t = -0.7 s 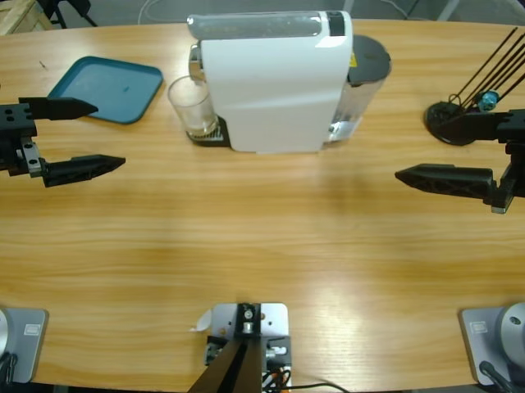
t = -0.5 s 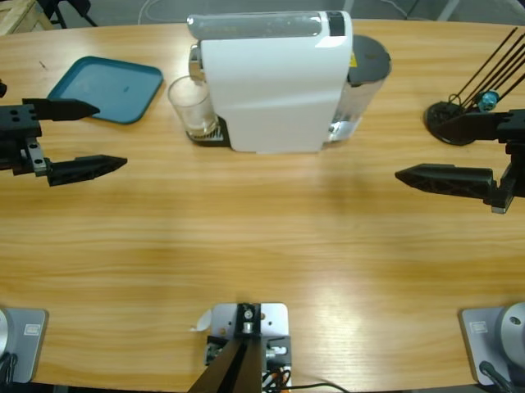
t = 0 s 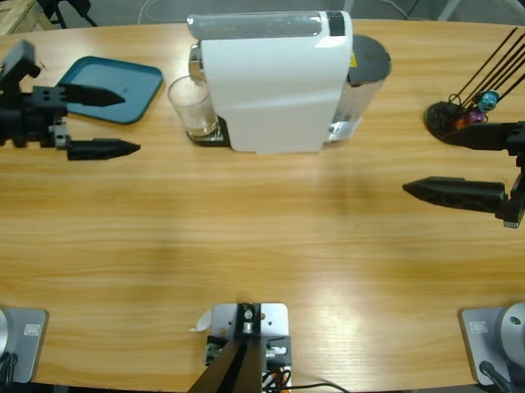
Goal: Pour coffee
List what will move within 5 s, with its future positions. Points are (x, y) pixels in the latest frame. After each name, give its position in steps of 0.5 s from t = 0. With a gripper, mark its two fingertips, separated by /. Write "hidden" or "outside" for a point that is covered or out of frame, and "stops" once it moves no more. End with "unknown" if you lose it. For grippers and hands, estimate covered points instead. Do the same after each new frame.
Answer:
clear glass cup: (193, 106) (193, 106) (193, 106) (193, 106) (192, 103) (192, 101) (168, 88) (90, 64) (65, 63) (92, 77) (100, 77)
robot's left gripper: (102, 91)/(114, 140) (137, 70)/(148, 115) (156, 69)/(166, 111) (173, 66)/(183, 109) (179, 69)/(188, 109) (184, 82)/(184, 82) (166, 79)/(166, 79) (36, 28)/(36, 28) (52, 44)/(52, 44) (76, 58)/(76, 58) (70, 55)/(106, 66)
robot's right gripper: (434, 188)/(470, 140) (436, 199)/(471, 150) (437, 200)/(472, 152) (437, 201)/(471, 153) (436, 202)/(471, 154) (437, 202)/(471, 153) (436, 197)/(471, 149) (432, 173)/(470, 127) (452, 185)/(489, 137) (454, 194)/(490, 146) (455, 196)/(492, 147)

